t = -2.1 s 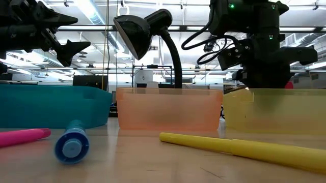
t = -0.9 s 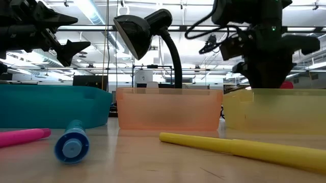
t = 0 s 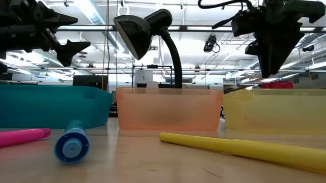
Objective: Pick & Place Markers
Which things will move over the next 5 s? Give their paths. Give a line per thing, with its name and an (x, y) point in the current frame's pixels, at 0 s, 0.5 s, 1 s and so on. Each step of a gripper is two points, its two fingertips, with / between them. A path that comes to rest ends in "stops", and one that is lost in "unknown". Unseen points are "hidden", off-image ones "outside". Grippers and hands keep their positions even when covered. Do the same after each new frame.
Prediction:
robot's left gripper: (91, 44)/(78, 21) (91, 44)/(78, 21) (91, 44)/(78, 21) (91, 44)/(78, 21) (91, 44)/(79, 21) (88, 41)/(76, 18) (76, 33)/(63, 5) (65, 35)/(54, 16) (40, 23)/(23, 0) outside outside
robot's right gripper: (271, 73)/(265, 76) (252, 66)/(247, 70) (200, 6)/(199, 17) outside outside outside outside outside outside outside outside

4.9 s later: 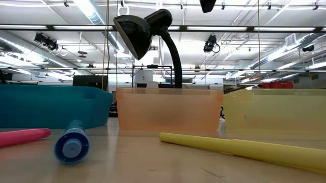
teal marker: hidden hidden hidden hidden hidden hidden hidden hidden hidden (5, 9) (15, 7)
robot's left gripper: outside outside outside outside outside outside outside outside outside outside (9, 14)/outside

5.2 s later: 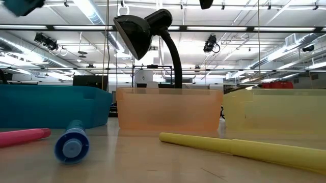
teal marker: (21, 6) hidden hidden hidden hidden hidden hidden (199, 5) (225, 16) (239, 24) (252, 31)
robot's right gripper: outside outside outside outside outside outside outside outside (230, 10)/(226, 9) (244, 27)/(240, 25) (249, 30)/(246, 33)

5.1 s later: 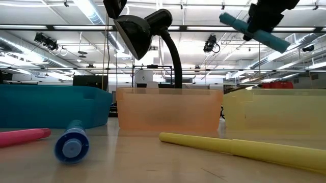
teal marker: (255, 33) (267, 51) (260, 57) (246, 67) (258, 80) (265, 96) (273, 113) (279, 126) stops
robot's right gripper: (249, 32)/(248, 35) (266, 59)/(269, 61) (255, 53)/(260, 55) (238, 75)/(242, 77) (249, 82)/(254, 84) (239, 81)/(253, 85) (237, 80)/(255, 85) (239, 81)/(255, 86) (236, 77)/(245, 82) (241, 75)/(238, 79) (248, 74)/(241, 78)

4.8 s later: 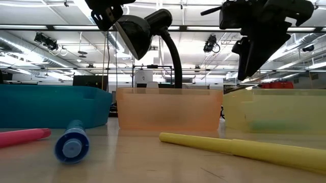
blue marker: (73, 143) (73, 143) (73, 143) (73, 143) (73, 143) (73, 143) (95, 123) (117, 102) (134, 78) (132, 37) (130, 2)
robot's left gripper: outside (119, 26)/(105, 18) (113, 35)/(84, 23) (105, 52)/(68, 46) (102, 89)/(53, 92) (95, 106)/(44, 110) (95, 136)/(45, 145) (70, 141)/(56, 143) (132, 69)/(123, 66) (146, 2)/outside outside
robot's right gripper: (246, 75)/(240, 78) (259, 71)/(248, 77) (258, 56)/(244, 66) (258, 52)/(244, 63) (279, 35)/(264, 55) (314, 13)/(286, 42) (313, 5)/(284, 36) (311, 5)/(283, 36) (260, 12)/(245, 35) outside/(240, 18) outside

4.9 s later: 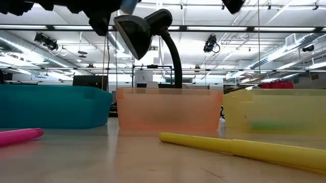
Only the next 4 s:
blue marker: (129, 5) hidden hidden hidden hidden hidden hidden (191, 8) (207, 31)
robot's right gripper: outside outside outside outside outside outside outside outside (207, 23)/(209, 26)

